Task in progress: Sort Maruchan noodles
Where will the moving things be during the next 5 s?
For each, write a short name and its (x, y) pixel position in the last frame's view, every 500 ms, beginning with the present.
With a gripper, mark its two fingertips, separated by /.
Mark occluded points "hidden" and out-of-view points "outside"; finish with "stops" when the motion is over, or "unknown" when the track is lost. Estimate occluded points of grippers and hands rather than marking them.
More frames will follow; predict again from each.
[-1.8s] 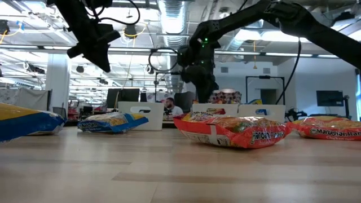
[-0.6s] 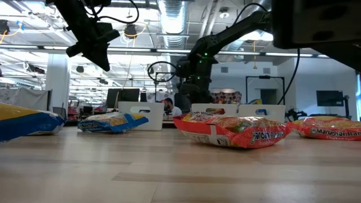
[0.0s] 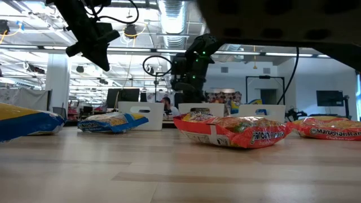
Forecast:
white plastic bin: (201, 117) (197, 117) (197, 117) (197, 117) (196, 117) (194, 117) stops
robot's left gripper: (108, 70)/(108, 70) (108, 70)/(108, 70) (108, 70)/(108, 70) (108, 70)/(108, 70) (108, 70)/(108, 70) (108, 70)/(108, 70) (105, 71)/(105, 71) (105, 72)/(105, 72) (94, 68)/(94, 68) (71, 57)/(71, 57) (69, 46)/(69, 46)
robot's right gripper: (186, 116)/(188, 117) (198, 113)/(200, 114) (217, 99)/(219, 99) (227, 102)/(229, 102) (230, 110)/(233, 110) (217, 112)/(220, 112) (225, 107)/(227, 106) (221, 77)/(225, 77) (228, 48)/(232, 50) (255, 44)/(259, 46) (295, 42)/(304, 47)

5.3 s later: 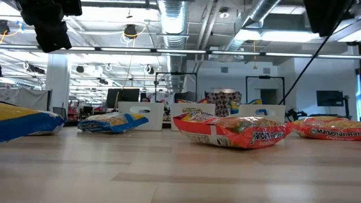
orange Maruchan ramen packet: (331, 128) (331, 128) (331, 128) (331, 128) (331, 128) (331, 128) (331, 128) (337, 128) (340, 127) (330, 121) (299, 98)
robot's left gripper: (69, 46)/(69, 46) (71, 47)/(71, 47) (72, 48)/(72, 48) (72, 48)/(72, 48) (75, 55)/(75, 54) (80, 59)/(82, 54) (80, 59)/(81, 54) (80, 59)/(81, 54) (80, 60)/(81, 54) (80, 60)/(82, 54) (83, 61)/(86, 56)
robot's right gripper: (317, 33)/(325, 36) (294, 41)/(300, 43) (299, 71)/(303, 72) (293, 86)/(298, 88) (307, 87)/(313, 90) (312, 99)/(317, 101) (321, 119)/(322, 118) (333, 131)/(332, 128) (336, 129)/(335, 129) (327, 115)/(327, 115) (297, 83)/(297, 83)

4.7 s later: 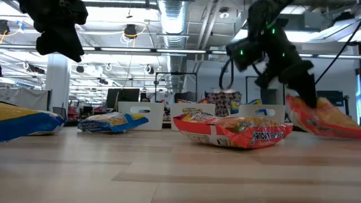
orange Maruchan ramen packet: (325, 118) (280, 84) (233, 54) (216, 48) (199, 55) (191, 57) (186, 57) (188, 55) (190, 54) (188, 54) (176, 55)
robot's left gripper: (81, 60)/(83, 54) (86, 64)/(91, 58) (128, 38)/(133, 25) (155, 39)/(159, 26) (168, 44)/(172, 31) (168, 47)/(172, 35) (168, 47)/(172, 36) (175, 52)/(178, 40) (178, 49)/(179, 40) (179, 45)/(179, 44) (166, 40)/(166, 40)
robot's right gripper: (318, 103)/(318, 103) (279, 70)/(279, 70) (230, 37)/(230, 38) (218, 37)/(218, 37) (201, 44)/(201, 44) (194, 48)/(195, 48) (187, 45)/(188, 46) (184, 43)/(185, 44) (184, 43)/(184, 43) (184, 42)/(186, 44) (188, 31)/(194, 38)

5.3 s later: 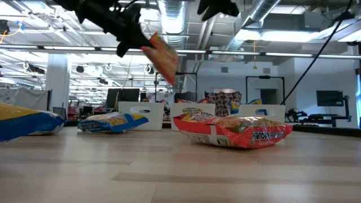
orange Maruchan ramen packet: (162, 58) (148, 81) (151, 98) (150, 104) (147, 106) (144, 109) (141, 112) (140, 113) (140, 113) stops
robot's left gripper: (152, 49)/(152, 49) (143, 73)/(143, 73) (147, 96)/(147, 96) (139, 103)/(141, 102) (136, 109)/(142, 104) (133, 106)/(139, 102) (136, 110)/(142, 106) (133, 106)/(139, 103) (139, 89)/(143, 83) (137, 109)/(141, 106) (141, 123)/(146, 121)
robot's right gripper: (199, 14)/(204, 21) (209, 11)/(213, 16) (216, 23)/(221, 27) stops

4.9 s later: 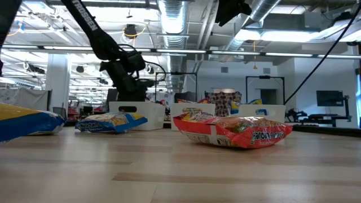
robot's left gripper: (142, 120)/(146, 117) (147, 121)/(152, 120) (149, 120)/(153, 118) (155, 97)/(158, 94) (144, 46)/(146, 42) (125, 25)/(126, 18) (97, 22)/(98, 13) (87, 16)/(89, 6) (70, 5)/outside (56, 15)/(56, 3) (50, 12)/outside
robot's right gripper: (216, 23)/(220, 27) (217, 24)/(221, 27) (219, 24)/(223, 28) (217, 19)/(221, 23) (219, 10)/(224, 16) (231, 6)/(238, 15) (277, 3)/(282, 15) outside/(351, 14) (354, 8)/(337, 21) (311, 0)/(303, 14) outside

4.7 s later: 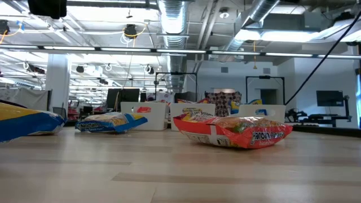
robot's left gripper: (56, 15)/(54, 3) (49, 11)/outside (39, 5)/outside (33, 30)/(29, 20) (39, 27)/(37, 17) (40, 28)/(37, 17) (42, 28)/(40, 18) (44, 29)/(43, 19) (44, 29)/(44, 20) (44, 29)/(44, 20) (55, 33)/(55, 24)
robot's right gripper: outside/(268, 1) outside outside/(262, 13) outside/(331, 25) outside outside outside outside outside outside (272, 14)/(272, 15)

